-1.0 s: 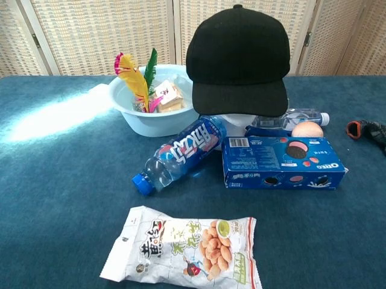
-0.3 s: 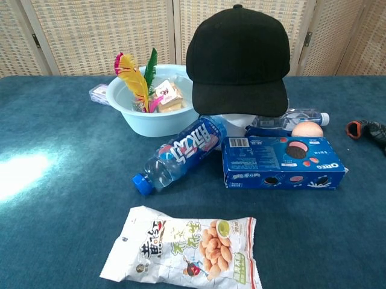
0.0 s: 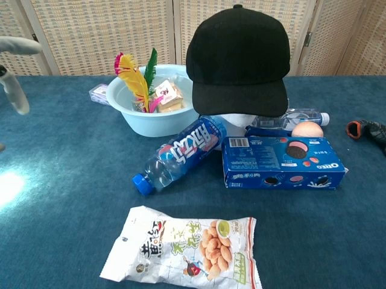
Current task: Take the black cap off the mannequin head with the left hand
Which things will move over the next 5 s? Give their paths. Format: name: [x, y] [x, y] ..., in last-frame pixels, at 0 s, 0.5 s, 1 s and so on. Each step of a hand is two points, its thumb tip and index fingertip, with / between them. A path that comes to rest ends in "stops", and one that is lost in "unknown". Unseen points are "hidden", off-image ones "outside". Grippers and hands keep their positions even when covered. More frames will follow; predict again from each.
black baseball cap: [238, 63] [238, 63] [238, 63] [238, 63] [239, 63] [240, 62] [241, 59] [244, 45] [249, 31] [242, 22] [207, 17]
left robot hand: [4, 147]/[25, 113] [101, 143]/[134, 82] [157, 137]/[182, 94] [193, 130]/[212, 92] [213, 126]/[228, 93] [223, 116]/[233, 93] [225, 99]/[234, 85] [235, 65]/[241, 58] [247, 11]/[247, 0] outside outside

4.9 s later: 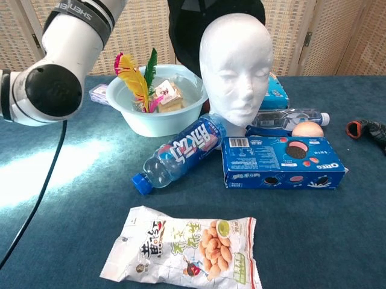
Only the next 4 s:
black baseball cap: [216, 18] [172, 14] [107, 24] [57, 38] [38, 64] [40, 95] [42, 123] [39, 136] [39, 136]
colorful feather shuttlecock: [140, 86] [135, 87] [120, 91] [141, 90] [135, 91] [136, 89] [140, 86] stops
left robot hand: outside outside outside outside outside outside [16, 144]/[34, 115] [9, 173]/[46, 108] outside

